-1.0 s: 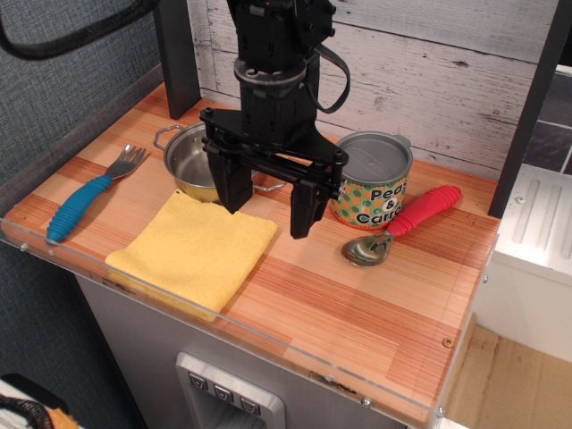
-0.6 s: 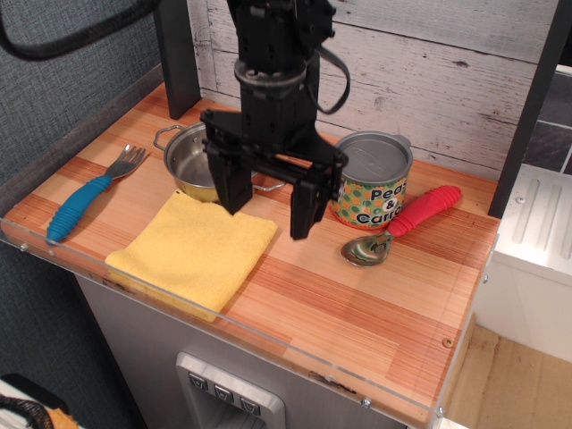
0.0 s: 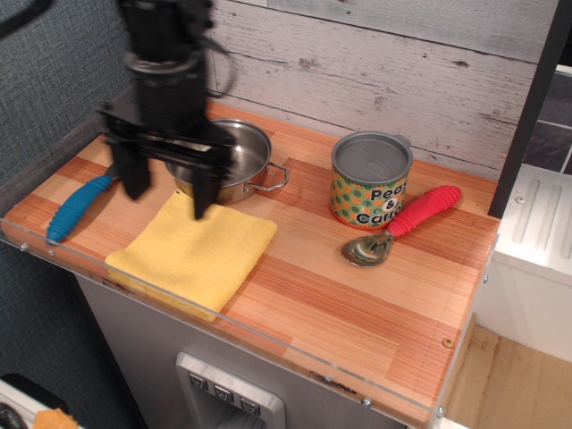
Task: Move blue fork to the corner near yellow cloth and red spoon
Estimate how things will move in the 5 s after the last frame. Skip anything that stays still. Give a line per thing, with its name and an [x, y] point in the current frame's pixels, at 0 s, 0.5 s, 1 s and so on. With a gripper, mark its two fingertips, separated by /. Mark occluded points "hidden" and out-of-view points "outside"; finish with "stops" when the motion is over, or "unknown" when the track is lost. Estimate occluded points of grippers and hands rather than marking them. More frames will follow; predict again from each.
fork with blue handle: [95, 190] [95, 190] [95, 190] [95, 190] [92, 189] [85, 183] [64, 166] [131, 199] [197, 231] [292, 276] [345, 310]
black robot gripper: [136, 198]/[199, 218] [57, 189]/[116, 201] [44, 190]/[97, 202] [48, 204]/[97, 218] [62, 209]/[90, 219] [54, 204]/[84, 214] [32, 192]/[68, 202] [115, 230]/[151, 223] [198, 267]/[234, 245] [294, 310]/[330, 287] [351, 345]/[383, 324]

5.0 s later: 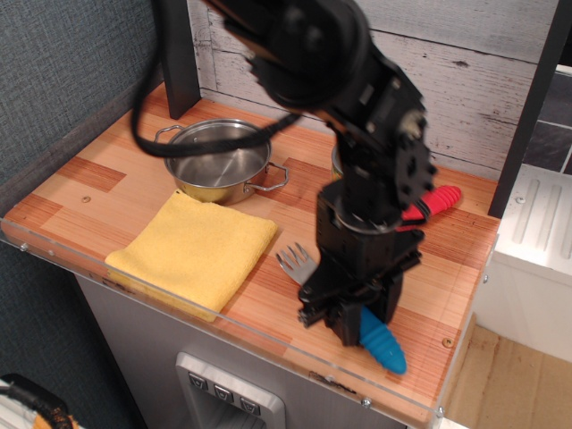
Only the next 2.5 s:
black robot gripper: [351, 345]/[383, 324] [352, 352]/[389, 327] [330, 345]/[390, 313] [297, 303]/[369, 277] [228, 249]/[310, 235] [229, 192]/[311, 189]

